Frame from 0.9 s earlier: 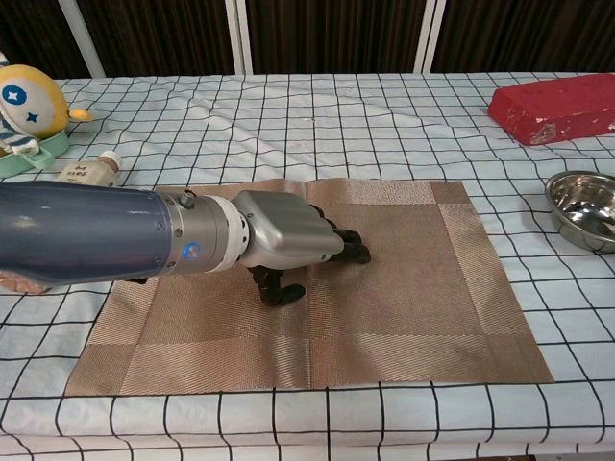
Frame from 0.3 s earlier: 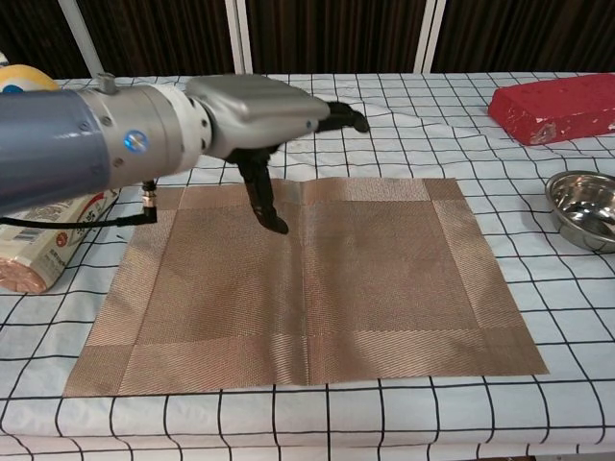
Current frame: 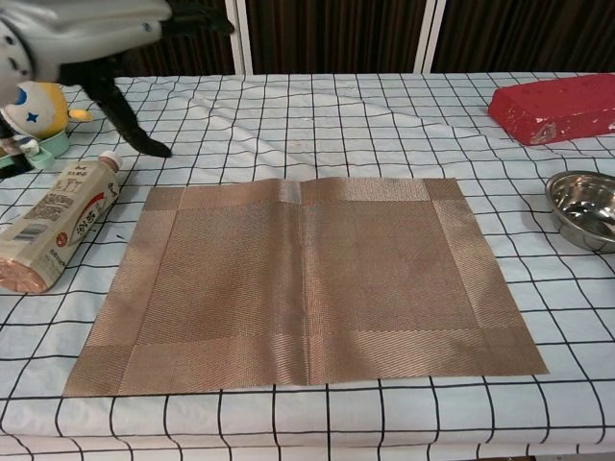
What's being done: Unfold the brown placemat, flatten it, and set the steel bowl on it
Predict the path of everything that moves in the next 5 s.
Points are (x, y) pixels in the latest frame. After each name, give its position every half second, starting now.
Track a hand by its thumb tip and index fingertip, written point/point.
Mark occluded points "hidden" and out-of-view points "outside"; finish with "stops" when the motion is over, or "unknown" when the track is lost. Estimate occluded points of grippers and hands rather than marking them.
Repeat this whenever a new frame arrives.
steel bowl: (594, 211) (594, 211) (594, 211) (594, 211) (594, 211) (561, 198) (509, 197) (426, 185) (341, 168) (311, 188) (308, 211)
right robot hand: outside outside (613, 226)/(595, 149) (591, 244)/(576, 186) (576, 240)/(571, 216) (566, 229)/(561, 210) (526, 177)/(511, 176) (443, 152)/(431, 154) (362, 126)/(350, 130) (333, 149)/(324, 154) (336, 241)/(329, 181)

